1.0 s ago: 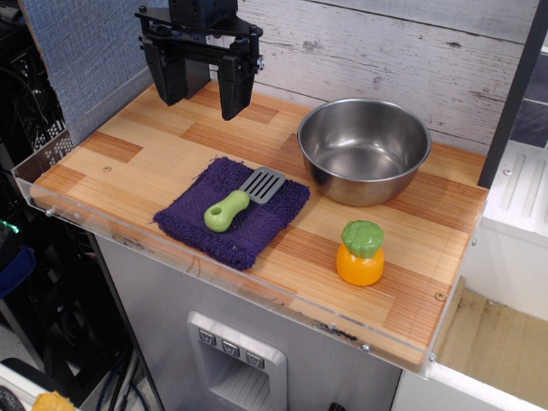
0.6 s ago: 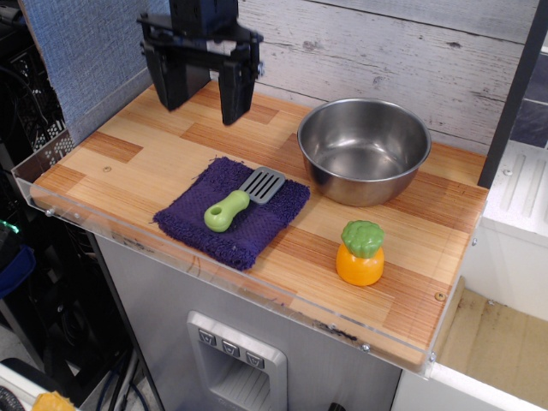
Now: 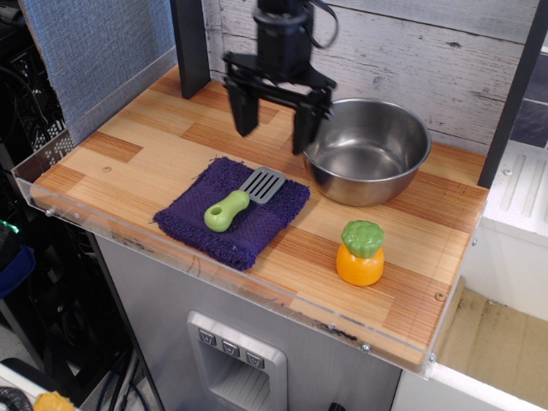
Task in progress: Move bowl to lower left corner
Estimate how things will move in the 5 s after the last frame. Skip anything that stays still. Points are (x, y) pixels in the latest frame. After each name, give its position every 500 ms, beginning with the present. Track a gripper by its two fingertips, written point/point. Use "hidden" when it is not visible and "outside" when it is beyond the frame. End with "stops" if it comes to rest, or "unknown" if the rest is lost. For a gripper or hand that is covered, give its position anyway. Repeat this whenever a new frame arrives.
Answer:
stainless steel bowl: (364, 151) (362, 156) (361, 158) (359, 169) (343, 118) (193, 101) (42, 83) (73, 116) (126, 151) (118, 156) (115, 159)
purple cloth: (232, 212) (232, 212) (232, 212) (221, 212) stops
grey spatula with green handle: (244, 199) (244, 199) (243, 199) (232, 202) stops
black robot gripper: (244, 134)/(298, 153) (261, 152)/(314, 169) (278, 171)/(313, 176) (285, 171)/(301, 174) (265, 121)/(277, 124) (133, 105)/(139, 108) (0, 89)/(0, 92) (23, 120)/(28, 124) (63, 154)/(74, 157) (54, 163)/(66, 165) (44, 169)/(68, 172)

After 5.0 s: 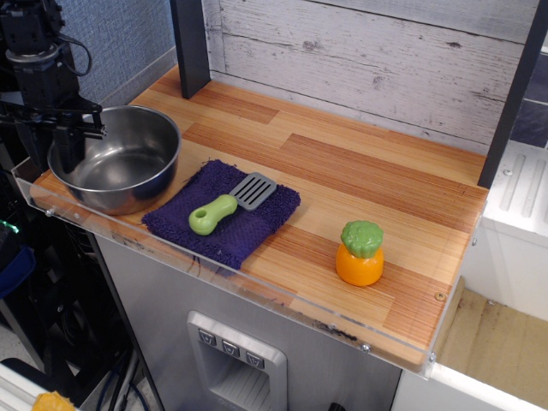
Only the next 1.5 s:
black robot gripper: (44, 169)/(68, 172) (40, 117)/(83, 122) (36, 66)/(98, 72) (128, 33)/(182, 50)

